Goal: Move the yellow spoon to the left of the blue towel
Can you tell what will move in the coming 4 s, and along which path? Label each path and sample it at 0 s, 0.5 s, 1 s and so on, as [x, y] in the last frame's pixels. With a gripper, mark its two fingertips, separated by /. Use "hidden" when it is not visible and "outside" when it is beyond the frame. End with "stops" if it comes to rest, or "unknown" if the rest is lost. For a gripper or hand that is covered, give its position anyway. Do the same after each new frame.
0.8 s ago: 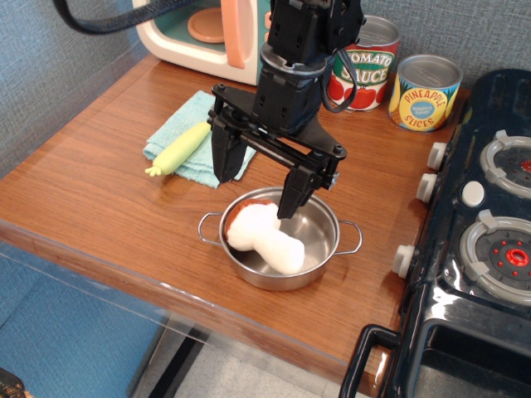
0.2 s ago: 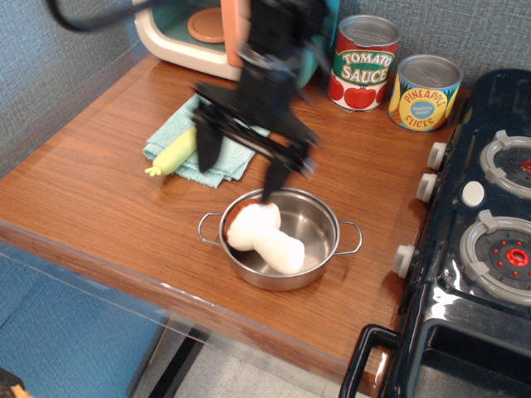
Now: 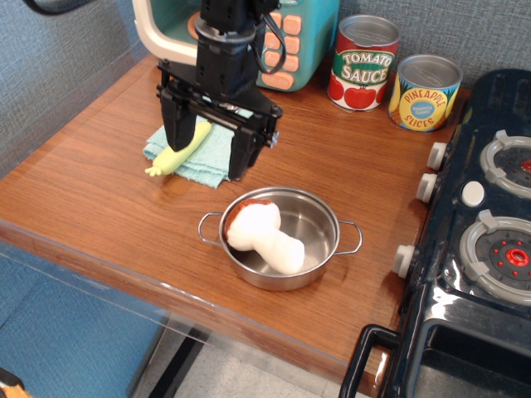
yellow-handled spoon: [195, 135] [195, 135] [190, 133] [178, 129] [166, 124] [119, 118] [100, 129] [92, 133] [91, 132]
black robot gripper: [178, 149]/[235, 179] [150, 146]/[199, 174] [130, 147]/[172, 171] [122, 153]/[156, 172] [114, 158]/[141, 172] [65, 160]/[91, 171] [45, 166]/[67, 176] [34, 167]/[59, 178] [24, 150]/[64, 169]

